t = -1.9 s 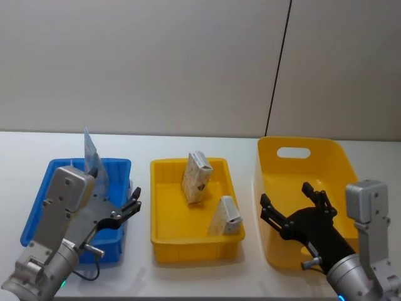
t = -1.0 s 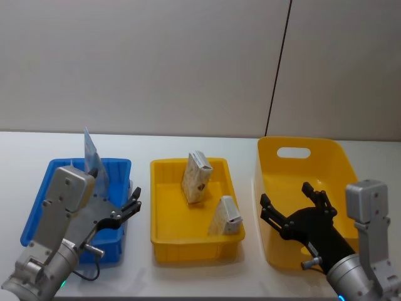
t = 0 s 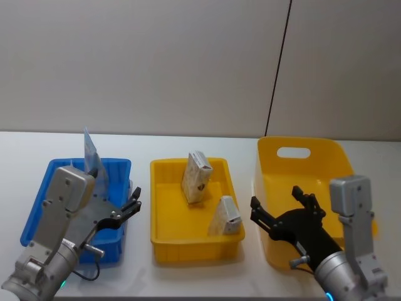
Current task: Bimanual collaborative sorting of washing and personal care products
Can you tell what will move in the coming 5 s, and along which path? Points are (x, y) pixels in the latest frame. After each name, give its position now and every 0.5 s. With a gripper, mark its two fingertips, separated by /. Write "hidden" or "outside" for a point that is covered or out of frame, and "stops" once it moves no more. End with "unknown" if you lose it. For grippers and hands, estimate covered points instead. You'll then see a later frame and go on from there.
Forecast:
small beige carton: (225, 221) (225, 221) (225, 221) (225, 221) (225, 221) (225, 221) (225, 220) (222, 218) (218, 215) (216, 209) (218, 190)
robot's right gripper: (253, 199)/(293, 188) (233, 202)/(273, 192) (225, 205)/(265, 197) (216, 208)/(254, 201) (210, 210)/(247, 204) (204, 212)/(240, 206) (198, 213)/(233, 207) (197, 213)/(229, 208) (204, 209)/(220, 206) (206, 202)/(218, 199) (205, 183)/(218, 180)

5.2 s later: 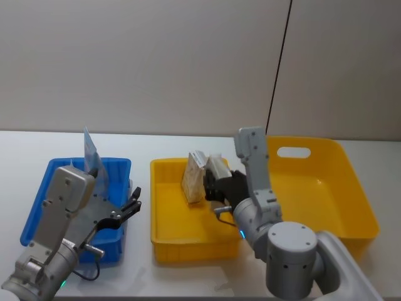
small beige carton: (220, 181) (247, 150) (296, 160) (313, 189) (299, 227) (299, 238) stops
robot's left gripper: (97, 171)/(137, 191) (97, 171)/(137, 191) (97, 171)/(137, 191) (97, 171)/(137, 191) (97, 171)/(137, 191) (97, 171)/(137, 191) (97, 171)/(137, 191) (90, 171)/(131, 191) (61, 179)/(105, 194) (48, 189)/(92, 200) (54, 189)/(95, 198)
robot's right gripper: (208, 170)/(221, 168) (237, 139)/(251, 136) (289, 137)/(303, 135) (320, 164)/(327, 163) (314, 175)/(342, 173) (306, 172)/(348, 169) (290, 162)/(333, 155) (283, 159)/(326, 151) (281, 158)/(324, 150) stops

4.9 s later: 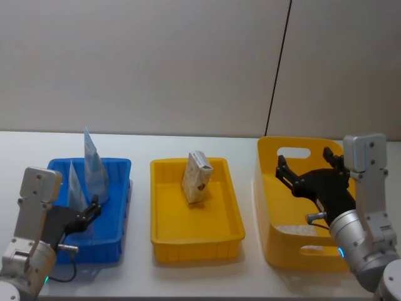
light blue cleanser tube: (78, 204) (78, 204) (78, 204) (80, 202) (82, 199) (84, 181) (93, 159) (120, 146) (155, 138) (190, 137) (197, 137)
robot's left gripper: (52, 189)/(94, 199) (58, 186)/(98, 195) (65, 185)/(99, 194) (76, 187)/(92, 192) (78, 187)/(89, 190) (80, 168)/(90, 172) (90, 143)/(100, 147) (111, 130)/(120, 135) (159, 125)/(168, 131) (192, 125)/(201, 131) (202, 125)/(211, 131)
robot's right gripper: (280, 158)/(324, 149) (280, 158)/(324, 149) (280, 158)/(324, 149) (280, 158)/(324, 149) (280, 158)/(324, 149) (280, 158)/(324, 149) (280, 158)/(324, 149) (280, 158)/(324, 149) (280, 158)/(324, 149) (278, 159)/(321, 149) (264, 167)/(305, 153)

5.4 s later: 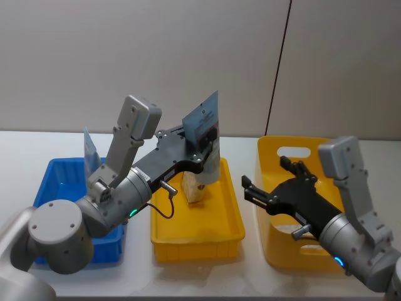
light blue cleanser tube: (204, 137) (205, 137) (206, 136) (206, 136) (206, 136) (206, 136) (206, 134) (214, 130) (240, 125) (274, 122) (300, 146)
robot's left gripper: (205, 125)/(214, 131) (206, 125)/(215, 132) (207, 125)/(215, 131) (207, 125)/(215, 131) (206, 125)/(215, 131) (206, 125)/(215, 131) (205, 123)/(218, 132) (197, 118)/(227, 138) (194, 116)/(229, 140) stops
robot's right gripper: (244, 178)/(281, 159) (220, 187)/(253, 162) (205, 185)/(236, 158) (193, 181)/(223, 153) (186, 176)/(216, 148) (189, 165)/(208, 147) (189, 160)/(206, 146) (199, 152)/(211, 143) (229, 140)/(237, 135) (263, 134)/(272, 132) (300, 144)/(308, 142)

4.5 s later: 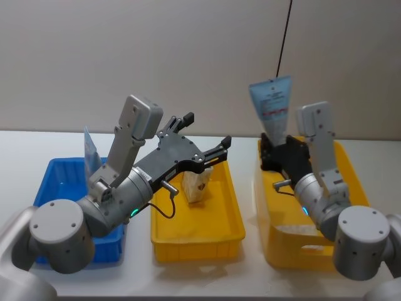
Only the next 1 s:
light blue cleanser tube: (274, 122) (300, 146) (326, 169)
robot's right gripper: (263, 134)/(272, 132) (300, 144)/(308, 142) (318, 162)/(344, 160)

